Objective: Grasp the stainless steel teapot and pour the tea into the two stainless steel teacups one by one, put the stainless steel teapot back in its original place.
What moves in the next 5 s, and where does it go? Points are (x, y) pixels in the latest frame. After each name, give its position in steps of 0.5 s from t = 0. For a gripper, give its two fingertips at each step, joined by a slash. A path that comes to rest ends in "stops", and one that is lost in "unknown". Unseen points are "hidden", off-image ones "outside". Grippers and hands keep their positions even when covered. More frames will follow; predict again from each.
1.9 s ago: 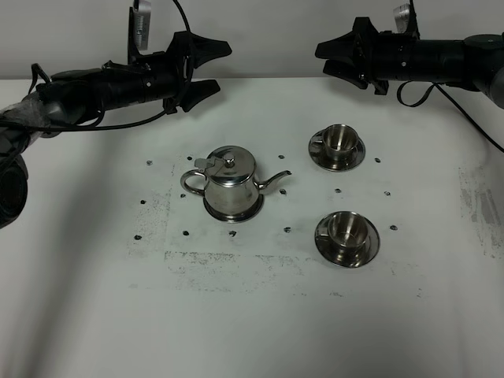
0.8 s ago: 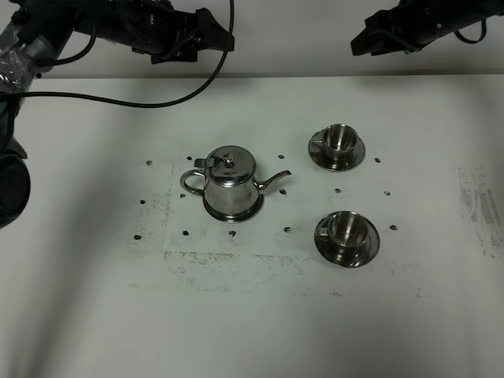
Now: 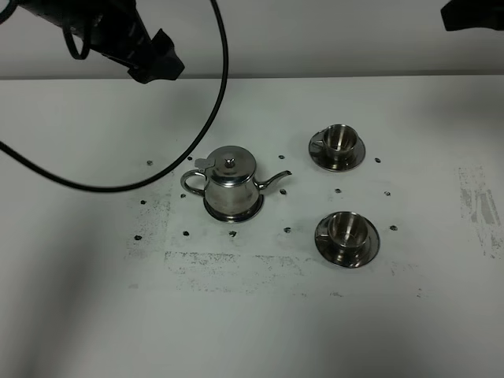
left gripper: (184, 68)/(161, 74) (155, 93)/(145, 125) (139, 117)/(138, 167) (147, 123)/(144, 175) (151, 114)/(146, 166) (154, 112)/(150, 163) (172, 118)/(167, 169) (170, 136)/(167, 186) (173, 138)/(171, 185) (187, 147)/(186, 191) (200, 164)/(200, 192)

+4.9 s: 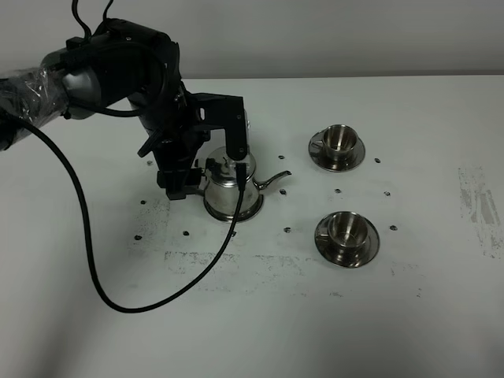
stainless steel teapot: (232, 183) (234, 182) (236, 181) (239, 173) (238, 148) (239, 124) (251, 115) (263, 106) (275, 95) (282, 87) (285, 89)
left gripper: (199, 163)/(198, 191) (206, 170)/(206, 193) (211, 176)/(212, 192) (211, 174)/(211, 180) (209, 150)/(210, 156) (209, 126)/(209, 132) (224, 115)/(225, 121) (238, 102)/(238, 108) (251, 87)/(250, 93) (260, 75)/(258, 81) (265, 73)/(263, 79)

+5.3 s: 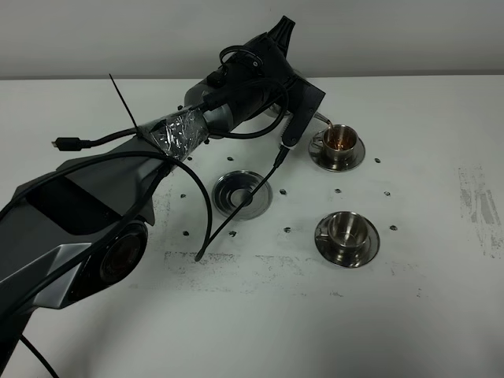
stainless steel teapot: (286, 88) (288, 87) (290, 86) (294, 81) (295, 80) (296, 80) (296, 80) (291, 88) (278, 91) (263, 91) (254, 123)
left gripper: (266, 71)/(265, 76) (269, 68)/(267, 73) (272, 66)/(269, 72) (277, 60)/(275, 66) (279, 59)/(276, 65) (280, 58)/(276, 64) (280, 57)/(277, 63) (272, 68)/(270, 74) (254, 78)/(253, 84) (234, 87)/(234, 93) (225, 124)/(224, 131)

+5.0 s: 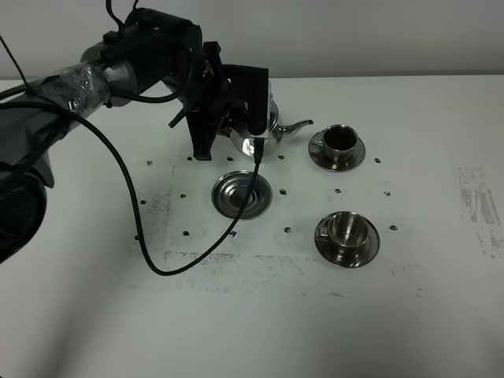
stainless steel teapot: (254, 123) (262, 128) (259, 125) (261, 133) (268, 133) (273, 153) (272, 175) (278, 173) (292, 165) (304, 160) (312, 156)
left gripper: (225, 124)/(224, 131) (234, 131)/(233, 137) (230, 131)/(229, 137) (232, 138)/(231, 145) (237, 136)/(236, 142) (240, 147)/(239, 154) (242, 159)/(239, 165) (251, 151)/(247, 157) (268, 140)/(264, 145) (284, 131)/(280, 136) (296, 127)/(291, 130)

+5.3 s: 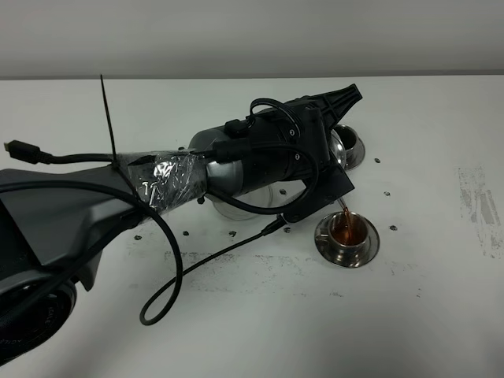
stainless steel teapot: (317, 154) (322, 154) (322, 154) (323, 154) (324, 155) (323, 155) (320, 162) (304, 168) (282, 182) (268, 209) (270, 226)
left gripper: (303, 124)/(298, 127) (309, 122)/(304, 125) (310, 122)/(305, 125) (312, 123)/(307, 126) (313, 124)/(308, 127) (312, 124)/(307, 127) (305, 130)/(300, 133) (282, 140)/(278, 146) (249, 170)/(247, 176) (230, 215)/(231, 222) (238, 238)/(240, 245)

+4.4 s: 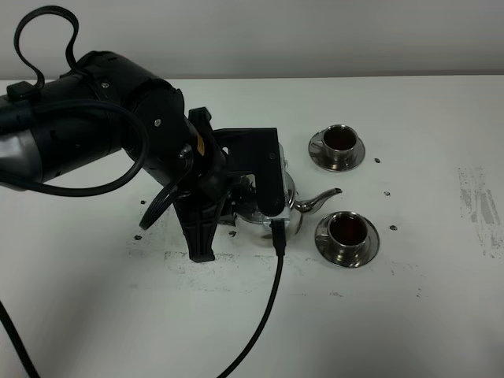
stainless steel teapot: (267, 205) (270, 224) (272, 233) (259, 194) (240, 173) (240, 172) (242, 175) stops
left gripper: (228, 209)/(229, 217) (237, 236)/(239, 243) (243, 245)/(246, 251) (228, 208)/(231, 215) (210, 192)/(214, 197) (212, 192)/(216, 197) (214, 195)/(219, 200) (215, 195)/(219, 200) (212, 193)/(223, 202) (204, 186)/(233, 206) (194, 177)/(227, 199)

